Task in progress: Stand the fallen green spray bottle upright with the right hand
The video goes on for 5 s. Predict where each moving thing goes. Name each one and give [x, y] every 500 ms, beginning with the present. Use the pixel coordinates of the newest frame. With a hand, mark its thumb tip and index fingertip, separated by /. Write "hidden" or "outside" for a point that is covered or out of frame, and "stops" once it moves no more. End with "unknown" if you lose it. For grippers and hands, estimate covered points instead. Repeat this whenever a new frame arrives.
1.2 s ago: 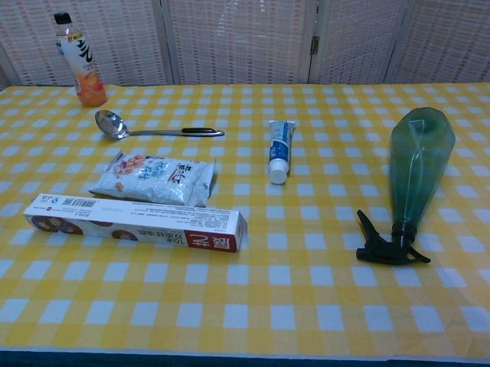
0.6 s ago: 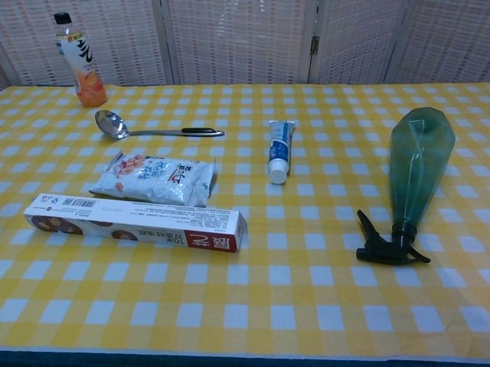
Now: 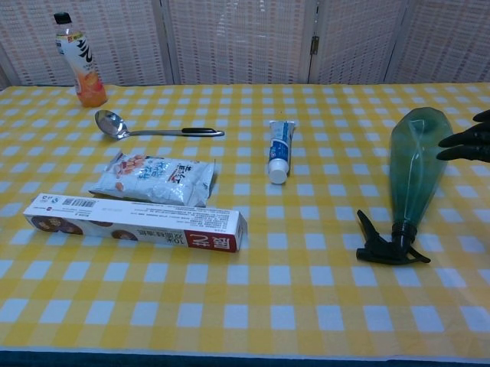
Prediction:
green spray bottle: [413, 182] [413, 182] [413, 182] [413, 181] [410, 161] [405, 110] [408, 76] [404, 83] [397, 97] [400, 97] [392, 96]
right robot hand: [488, 203]/[436, 157] [459, 224]/[381, 182] [434, 216]/[372, 190] [428, 213]/[386, 196] [417, 189]/[386, 172] [405, 132]/[389, 98] [430, 47]/[434, 25] [426, 47]/[437, 27] [411, 67]/[428, 45] [409, 71]/[425, 35] [414, 66]/[430, 28]

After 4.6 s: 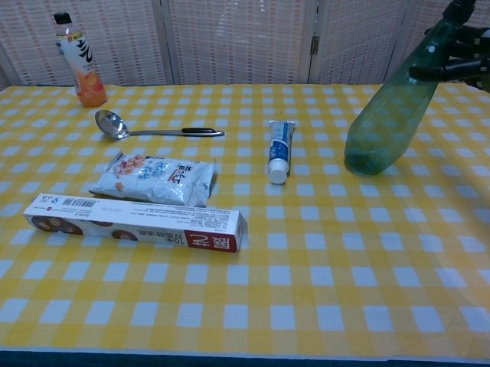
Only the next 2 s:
green spray bottle: [401, 96] [390, 96] [381, 96] stops
right robot hand: [409, 72]/[425, 32] [416, 64]/[432, 27] [446, 66]/[453, 38] [485, 75]/[479, 58] outside

